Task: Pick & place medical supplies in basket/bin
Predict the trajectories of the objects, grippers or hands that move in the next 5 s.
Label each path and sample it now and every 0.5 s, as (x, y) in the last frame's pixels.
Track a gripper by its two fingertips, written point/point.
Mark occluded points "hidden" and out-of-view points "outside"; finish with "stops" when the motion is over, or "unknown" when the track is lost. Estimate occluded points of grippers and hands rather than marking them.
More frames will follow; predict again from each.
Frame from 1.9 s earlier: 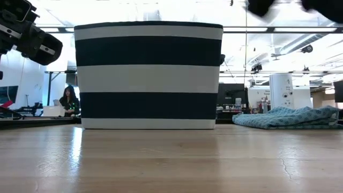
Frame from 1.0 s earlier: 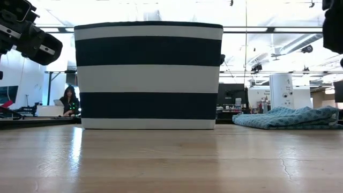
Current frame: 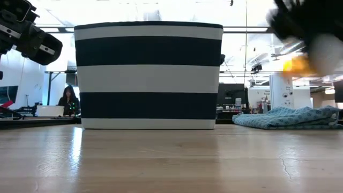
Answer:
white bottle with orange cap: (317, 58) (189, 3) hidden hidden hidden hidden hidden hidden hidden hidden hidden
robot's right gripper: (313, 74)/(328, 85) outside/(189, 7) (171, 10)/(186, 25) outside outside outside/(242, 2) (263, 40)/(260, 64) (270, 58)/(267, 79) (261, 45)/(265, 66) (260, 50)/(266, 69) (260, 48)/(266, 67)

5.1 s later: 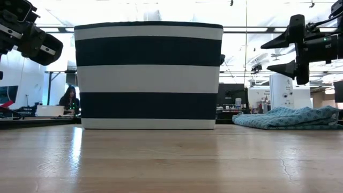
robot's left gripper: (25, 29)/outside (25, 29)/outside (26, 29)/outside (50, 38)/(24, 22) (50, 38)/(23, 22) (44, 33)/(15, 15) (79, 44)/(66, 38) (84, 47)/(73, 43) (85, 53)/(75, 50) (87, 70)/(76, 69) (86, 85)/(75, 85)
robot's right gripper: (260, 48)/(266, 68) (280, 22)/(262, 39) (309, 23)/(274, 45) (300, 33)/(270, 53) (298, 43)/(269, 62) stops

